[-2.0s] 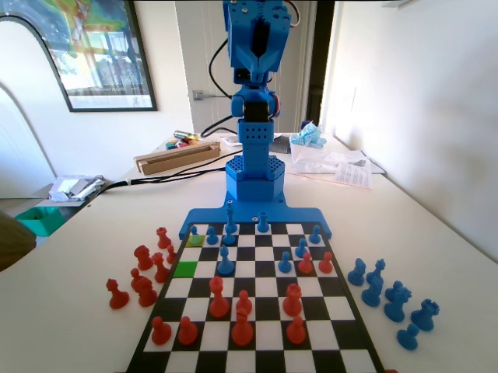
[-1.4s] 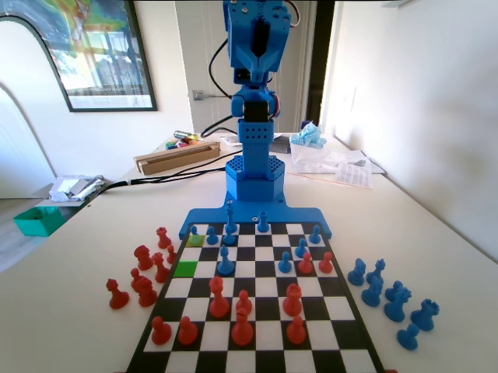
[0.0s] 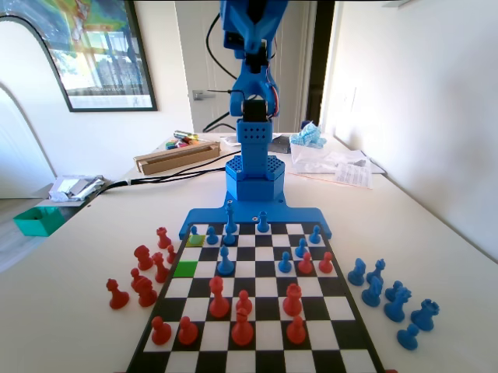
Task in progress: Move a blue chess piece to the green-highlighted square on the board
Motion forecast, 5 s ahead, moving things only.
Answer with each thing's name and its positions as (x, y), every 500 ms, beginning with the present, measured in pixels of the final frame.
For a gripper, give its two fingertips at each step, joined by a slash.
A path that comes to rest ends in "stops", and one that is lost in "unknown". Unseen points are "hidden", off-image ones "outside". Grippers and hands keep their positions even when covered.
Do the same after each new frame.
gripper: (246, 71)/(246, 71) (199, 106)/(199, 106) (142, 174)/(142, 174) (168, 223)/(169, 223) (176, 244)/(188, 244) (187, 244)/(197, 244) (188, 248)/(198, 248) (188, 252)/(195, 251) (191, 251)/(197, 251) (192, 251)/(194, 251) (193, 246)/(195, 246)

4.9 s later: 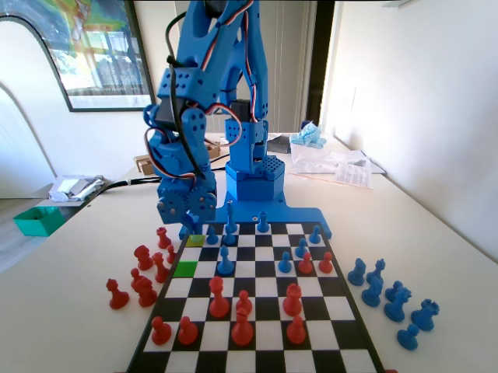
blue pawn: (195, 232) (185, 246) (183, 259) (184, 263) stops
gripper: (194, 247)/(196, 247) (185, 260)/(187, 260) (181, 281)/(183, 281) (183, 280)/(185, 279) (181, 283)/(191, 283) (188, 266)/(200, 265) (184, 217)/(196, 217) (215, 144)/(222, 145) (241, 105)/(241, 105) (248, 99)/(248, 99) (251, 95)/(251, 95)

